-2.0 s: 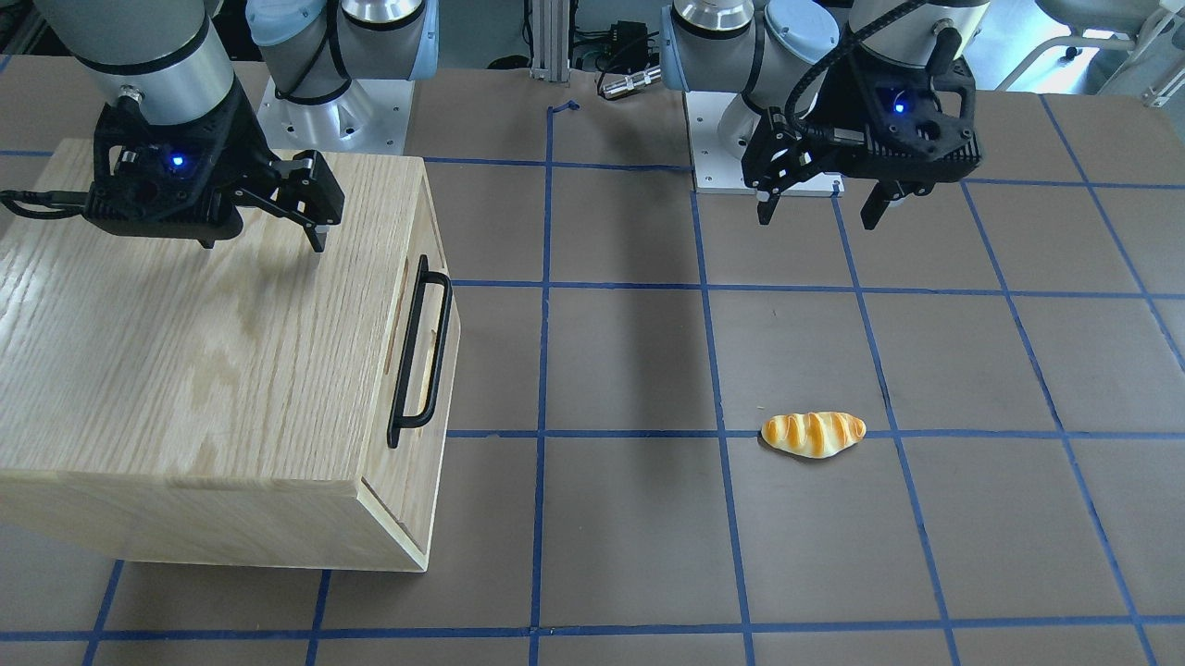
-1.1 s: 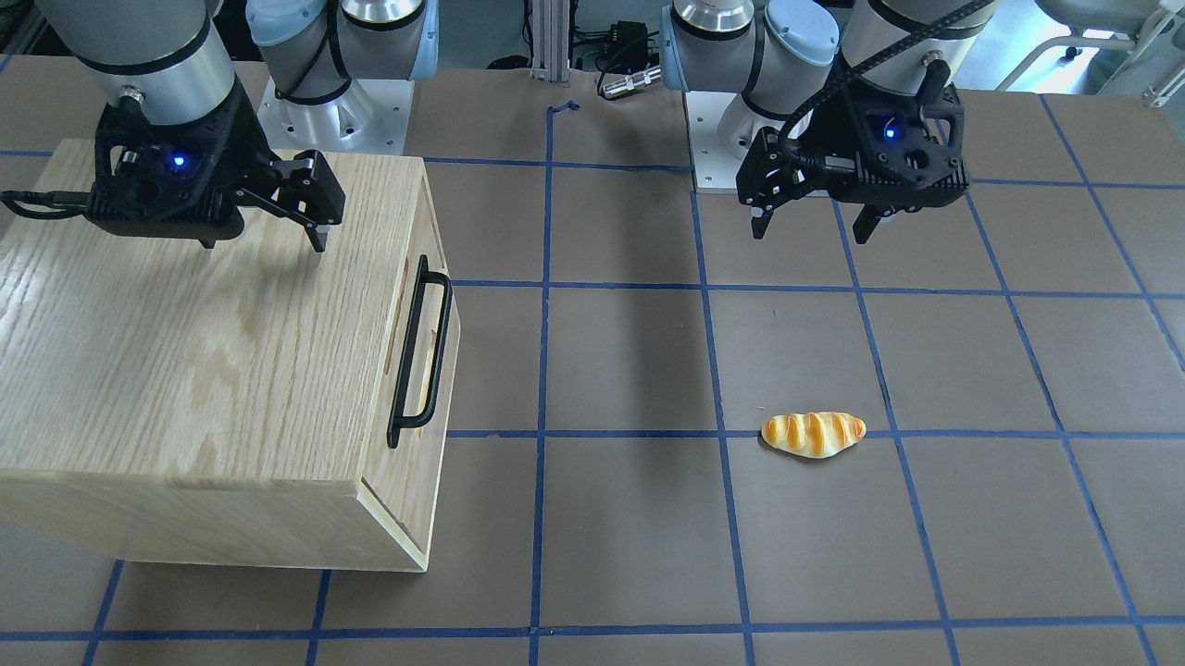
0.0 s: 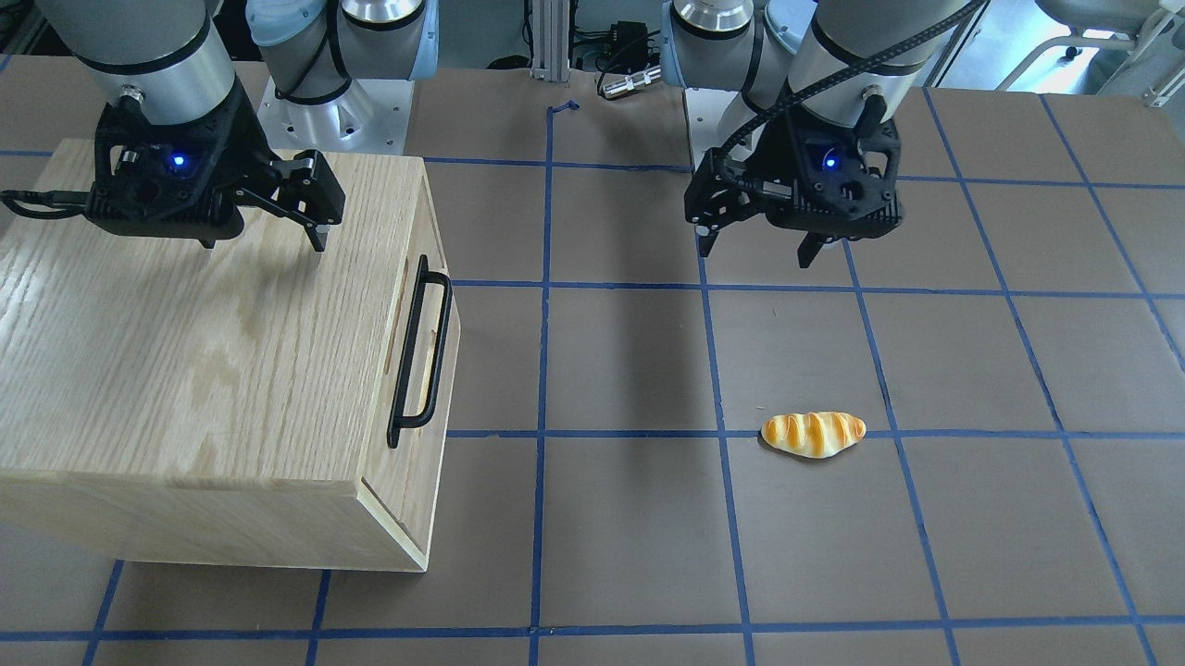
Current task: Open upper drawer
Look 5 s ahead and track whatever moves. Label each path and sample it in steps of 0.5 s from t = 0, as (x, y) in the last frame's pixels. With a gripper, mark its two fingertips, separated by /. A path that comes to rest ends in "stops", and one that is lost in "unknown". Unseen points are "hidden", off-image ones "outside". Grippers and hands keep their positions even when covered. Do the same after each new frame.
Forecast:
wooden upper drawer with black handle: (248, 355) (248, 355) (248, 355) (248, 355) (248, 355) (248, 355) (248, 355) (258, 355) (268, 355) (284, 355) (315, 355)
robot's left gripper: (801, 259)/(711, 251) (658, 309)/(575, 291) (572, 339)/(492, 316) (529, 337)/(450, 312) (511, 343)/(433, 318) (509, 353)/(431, 328) (504, 364)/(426, 338) (518, 373)/(441, 349) (531, 375)/(454, 351) (551, 382)/(473, 358) (593, 400)/(515, 379)

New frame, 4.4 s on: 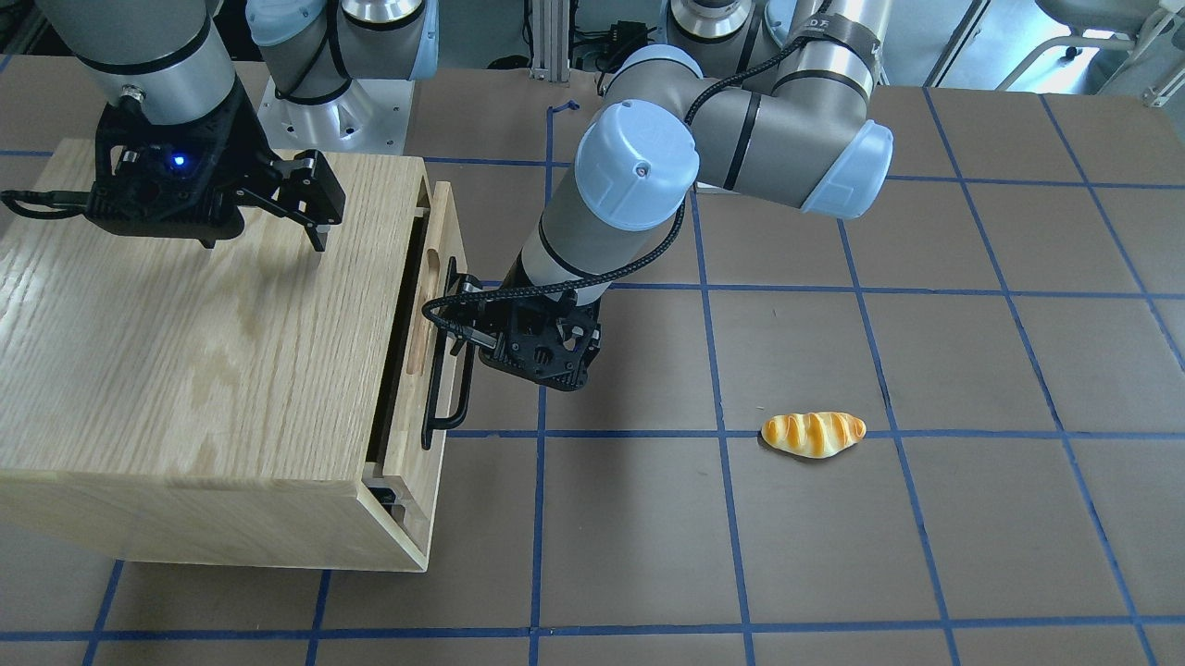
wooden upper drawer with black handle: (276, 355) (307, 355) (338, 355) (368, 355) (396, 355) (424, 355) (445, 355) stops
robot's left gripper: (543, 379)/(466, 354) (582, 396)/(504, 374) (609, 403)/(531, 384) (628, 406)/(550, 388) (663, 409)/(585, 394) (699, 413)/(623, 402) (710, 410)/(634, 400) (737, 363)/(657, 353) (820, 305)/(732, 295) (883, 265)/(789, 259) (898, 243)/(802, 241)

